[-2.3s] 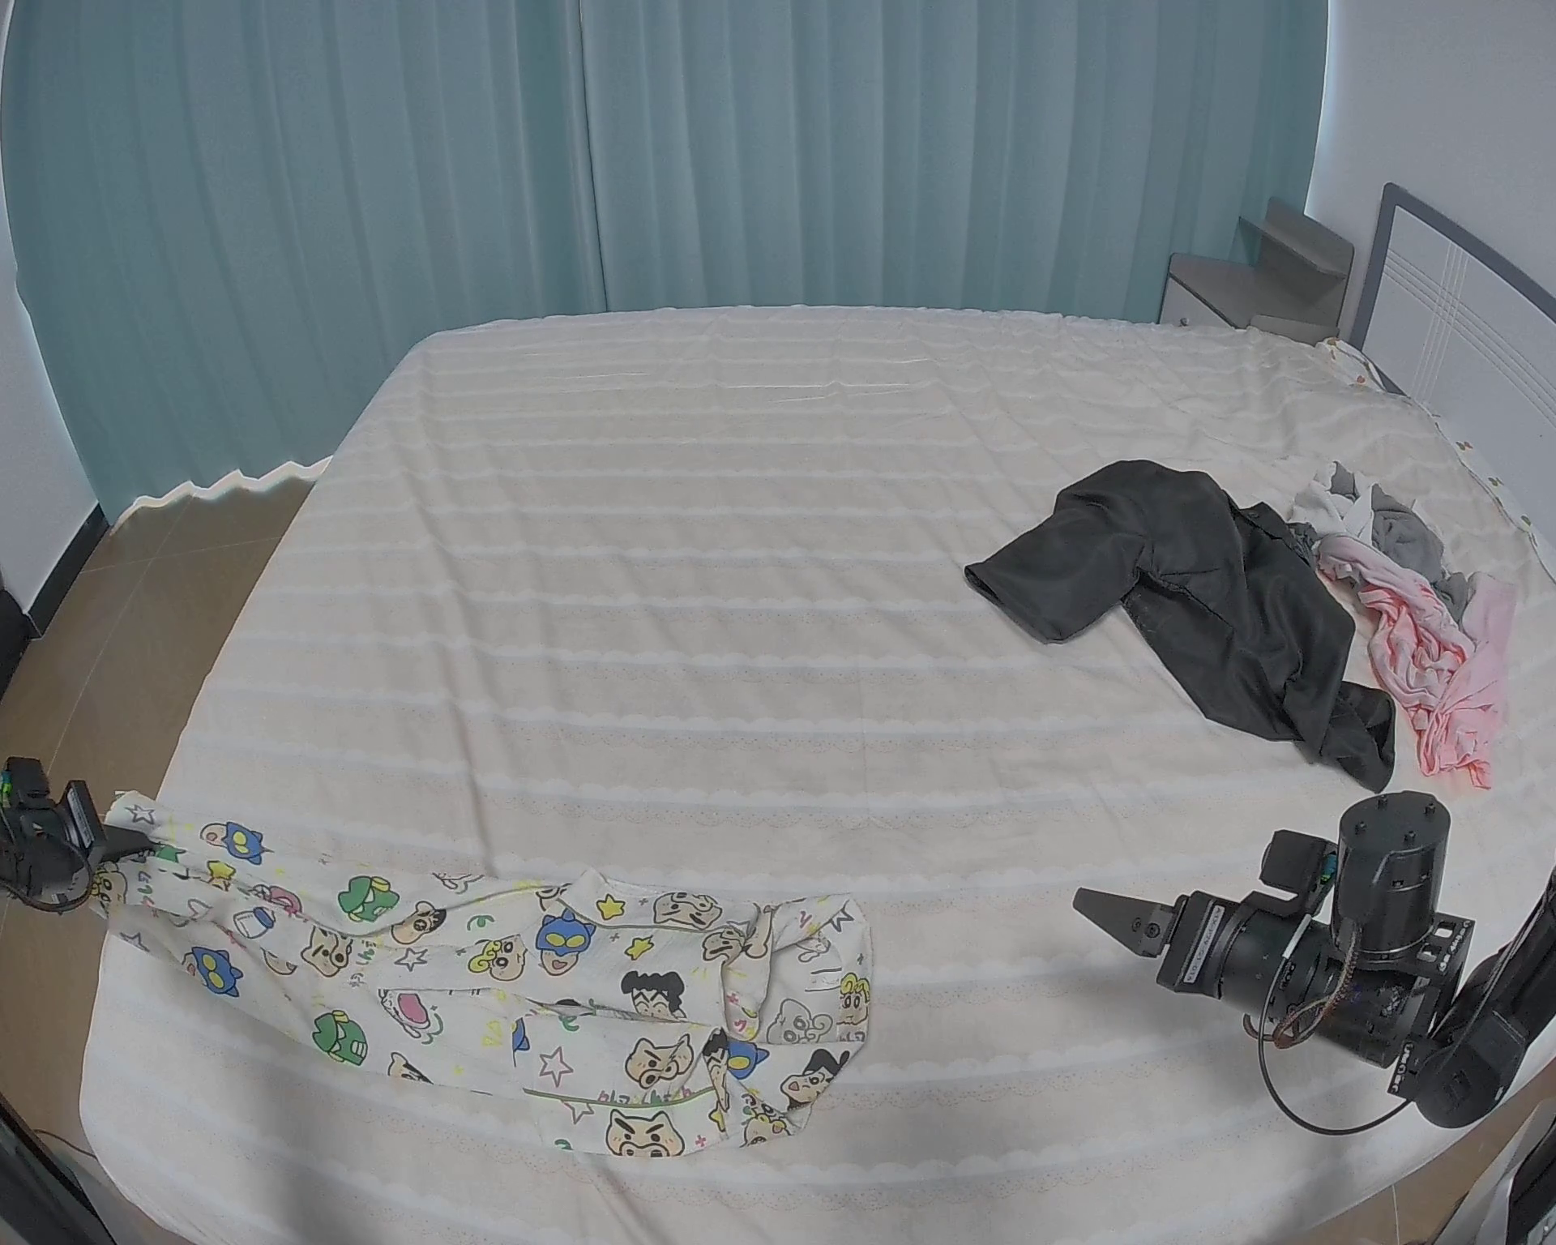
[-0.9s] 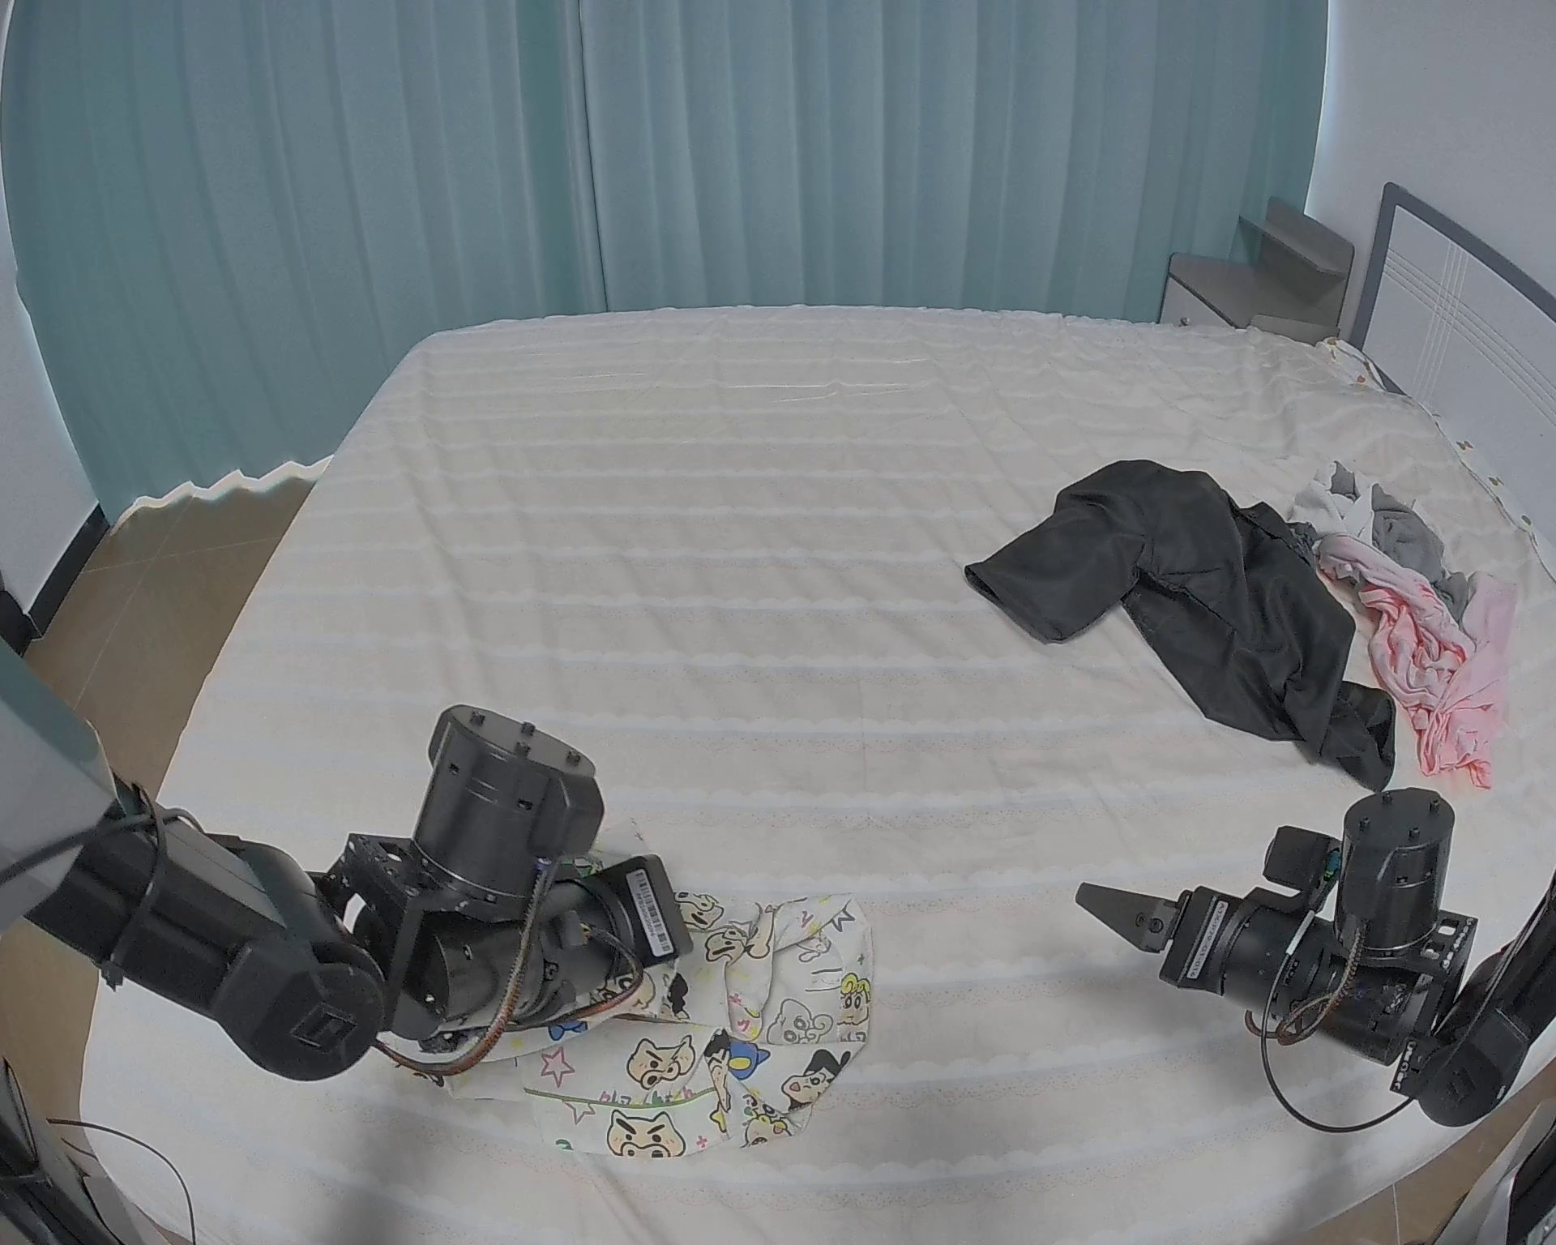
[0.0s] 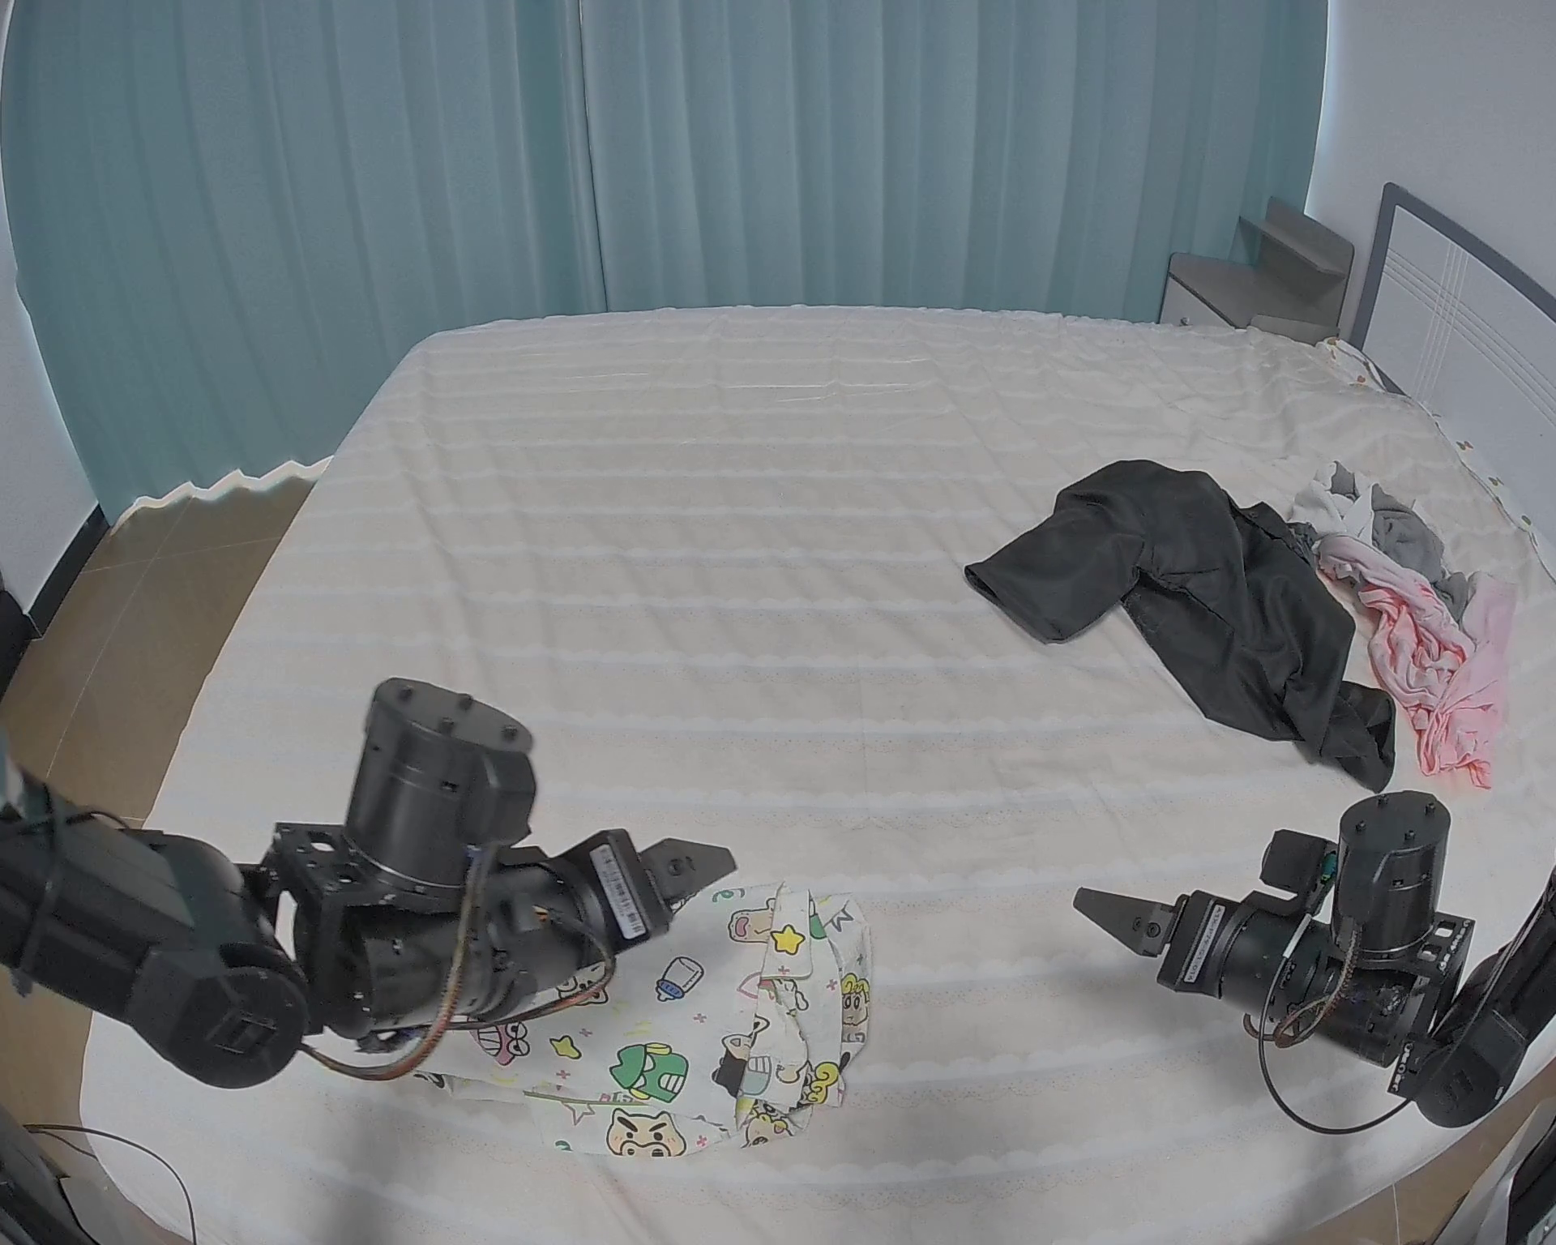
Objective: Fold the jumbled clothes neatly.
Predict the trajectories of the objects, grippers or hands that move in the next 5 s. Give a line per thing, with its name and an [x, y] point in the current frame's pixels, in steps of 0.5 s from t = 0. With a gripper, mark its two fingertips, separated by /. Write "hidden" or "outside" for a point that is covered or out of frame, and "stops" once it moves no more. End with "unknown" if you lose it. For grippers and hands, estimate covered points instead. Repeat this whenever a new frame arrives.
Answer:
white cartoon-print pants: [630, 1009] [631, 1002] [637, 965] [711, 965] [785, 965] [817, 981] stops
robot's left gripper: [593, 923]/[718, 858] [424, 984]/[519, 917] [395, 972]/[476, 903] [385, 962]/[453, 890] stops
robot's right gripper: [1083, 882]/[1171, 905] [1079, 888]/[1168, 909] [1053, 925]/[1146, 938] [995, 929]/[1092, 939] [855, 965]/[965, 961] [854, 993]/[964, 988] [865, 1009]/[975, 1005] [849, 1010]/[941, 1007] [949, 1000]/[954, 1000] [969, 1004]/[974, 1004] [883, 991]/[978, 992]

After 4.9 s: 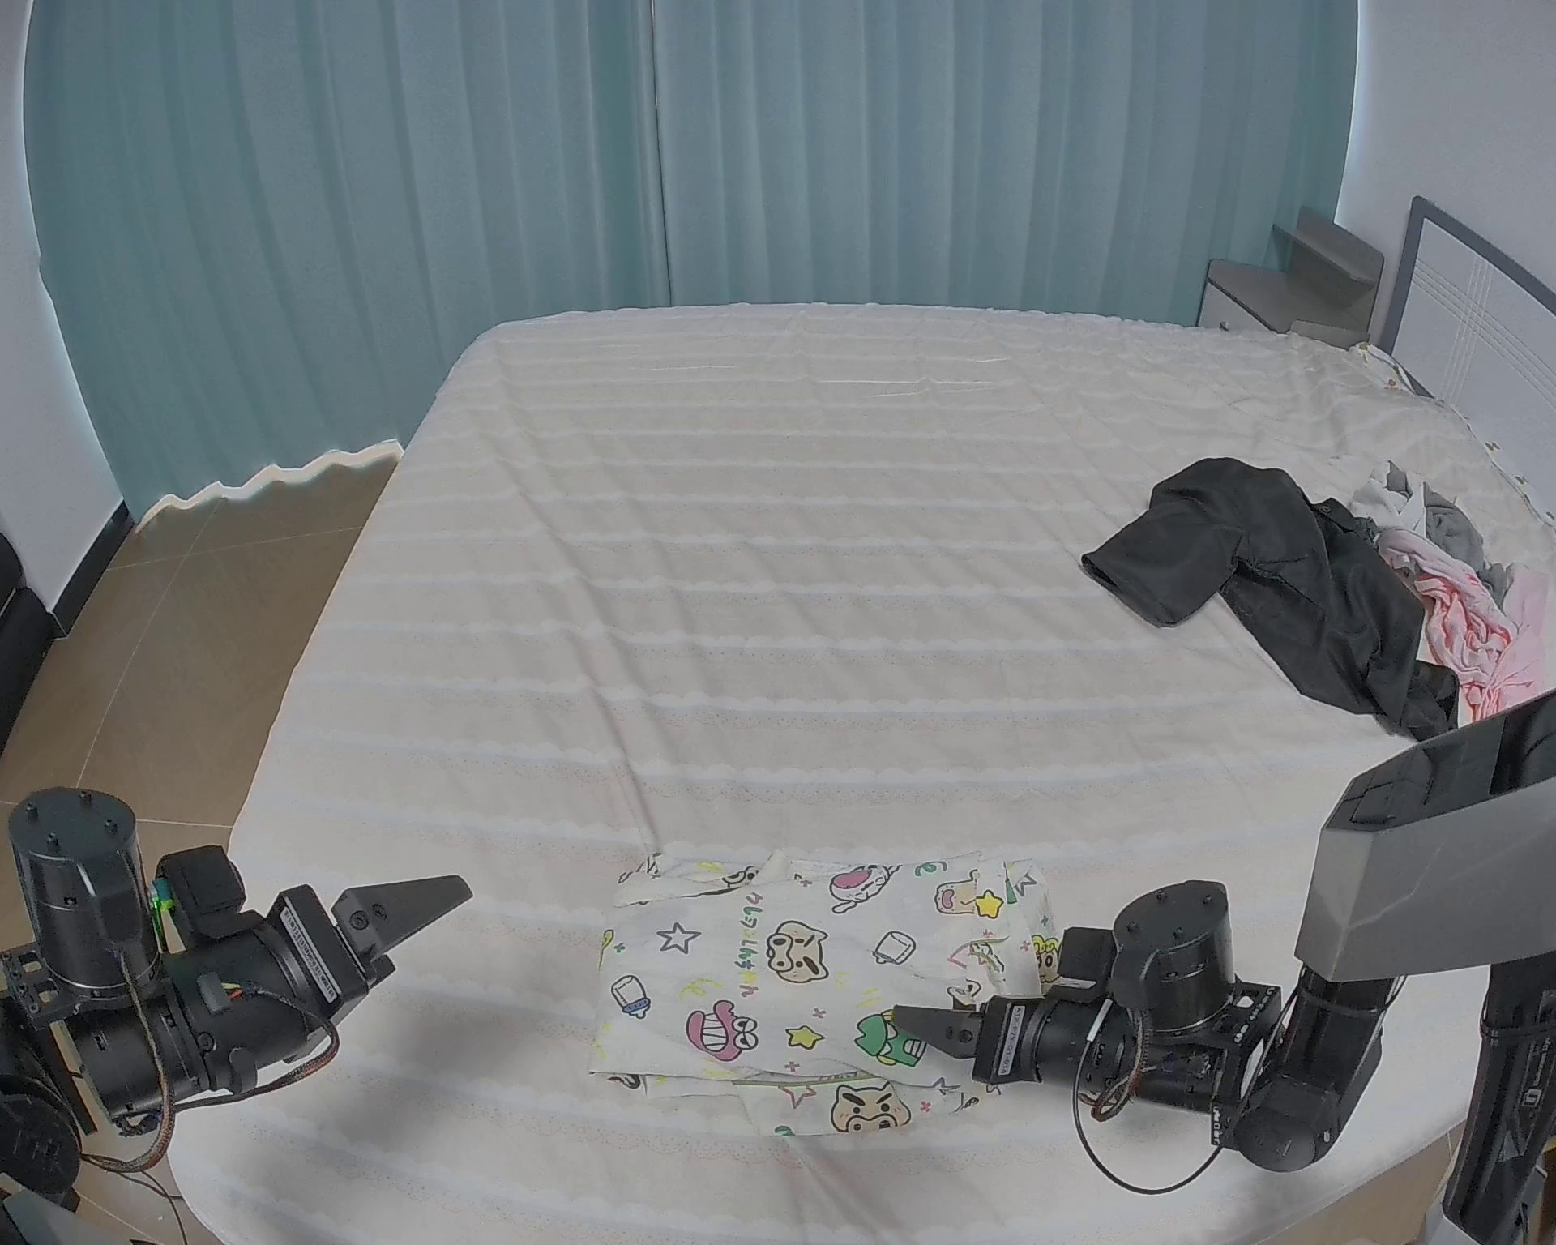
robot's left gripper: [385, 961]/[452, 888] [384, 961]/[452, 888] [388, 967]/[457, 894] [389, 967]/[458, 895] [389, 967]/[458, 894] [389, 966]/[458, 893] [390, 967]/[459, 894] [393, 968]/[459, 889] [392, 967]/[459, 889] [398, 972]/[466, 894] [468, 942]/[559, 892]
robot's right gripper: [897, 999]/[979, 999] [837, 1000]/[922, 996] [935, 1034]/[939, 1034] [960, 1053]/[965, 1052] [920, 1020]/[1014, 1011] [928, 870]/[1018, 883] [897, 860]/[987, 878] [932, 887]/[936, 888] [981, 863]/[985, 864] [989, 867]/[1008, 872] [977, 891]/[1065, 910]

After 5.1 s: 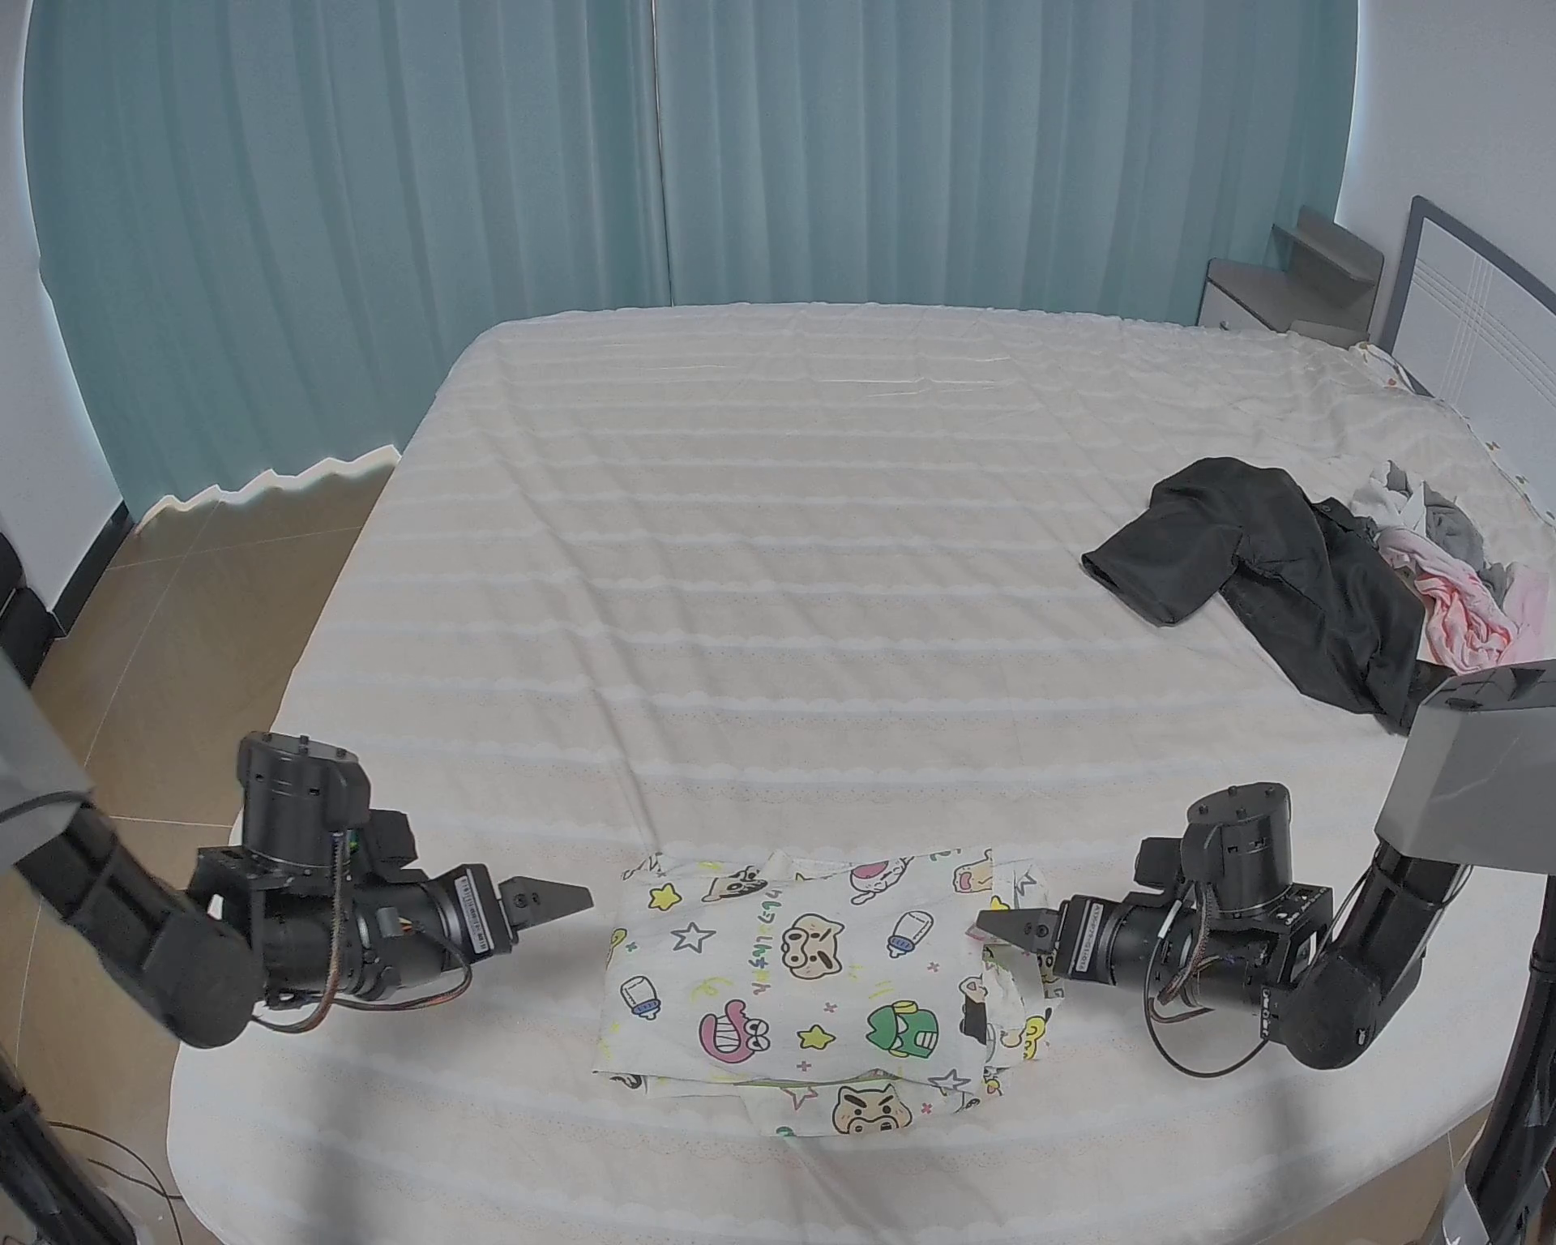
white cartoon-print pants: [832, 982] [832, 982] [833, 983] [835, 984] [836, 985] [856, 995] [876, 1005] [878, 1020] [878, 1047] stops
robot's left gripper: [485, 933]/[578, 894] [562, 931]/[643, 901] [657, 954]/[710, 934] [702, 957]/[713, 952] [719, 948]/[731, 942] [761, 966]/[775, 961] [782, 979]/[796, 973] [760, 991]/[774, 986] [731, 1022]/[745, 1019] [697, 1040]/[749, 1028] [632, 1056]/[744, 1030]
robot's right gripper: [981, 904]/[1069, 921] [936, 970]/[1027, 977] [907, 960]/[978, 972] [926, 952]/[932, 954] [940, 928]/[947, 930] [963, 932]/[969, 934] [993, 933]/[999, 935] [995, 960]/[1001, 962] [998, 1018]/[1005, 1019] [1000, 1041]/[1023, 1043] [992, 1030]/[1083, 1040]

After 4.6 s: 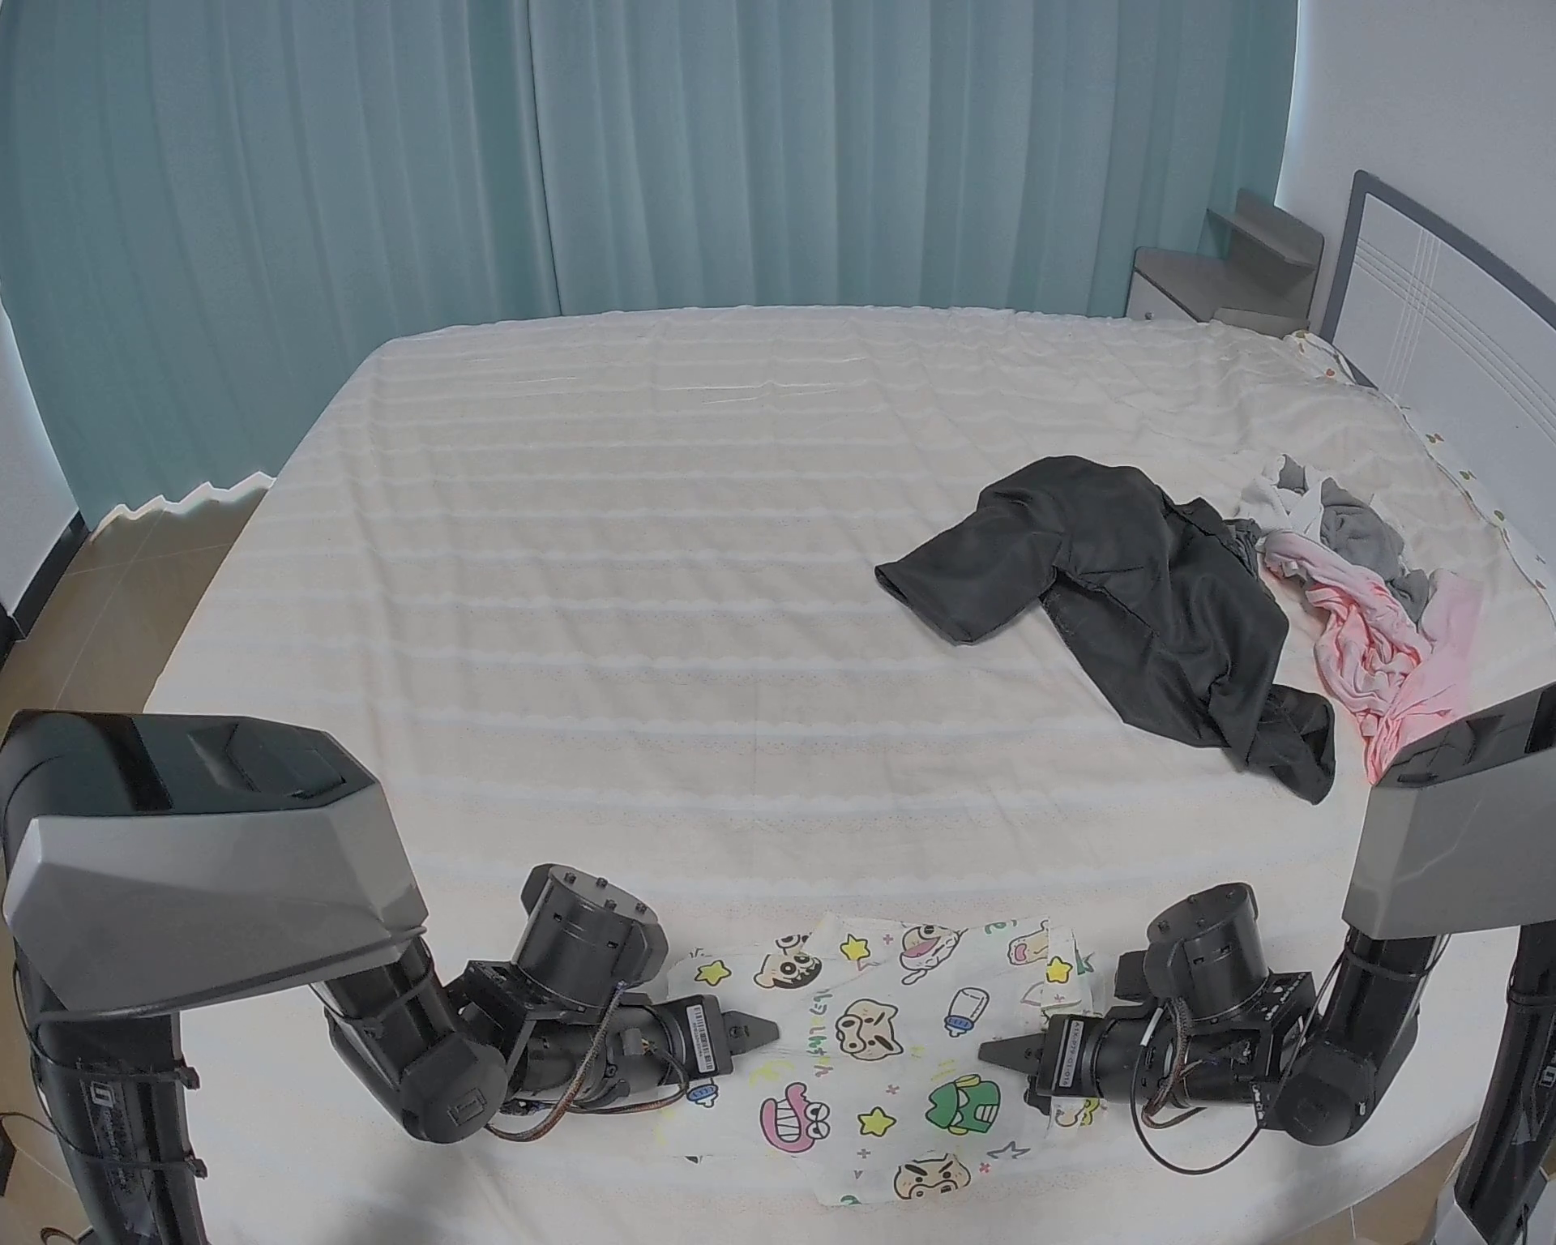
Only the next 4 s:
white cartoon-print pants: [880, 1053] [880, 1053] [880, 1028] [880, 995] stops
robot's left gripper: [677, 1046]/[767, 1025] [627, 1054]/[739, 1028] [593, 1051]/[701, 1022] [521, 1009]/[598, 950] [496, 1008]/[566, 944] [469, 969]/[536, 903] [304, 884]/[380, 846] [98, 948]/[172, 945] [52, 1038]/[155, 1076]
robot's right gripper: [984, 1038]/[1040, 1044] [1002, 1021]/[1092, 1032] [1043, 978]/[1131, 991] [928, 966]/[1025, 969] [878, 1048]/[979, 1044] [948, 1020]/[1045, 1017] [1184, 897]/[1275, 899] [1420, 922]/[1489, 931] [1486, 992]/[1548, 966]

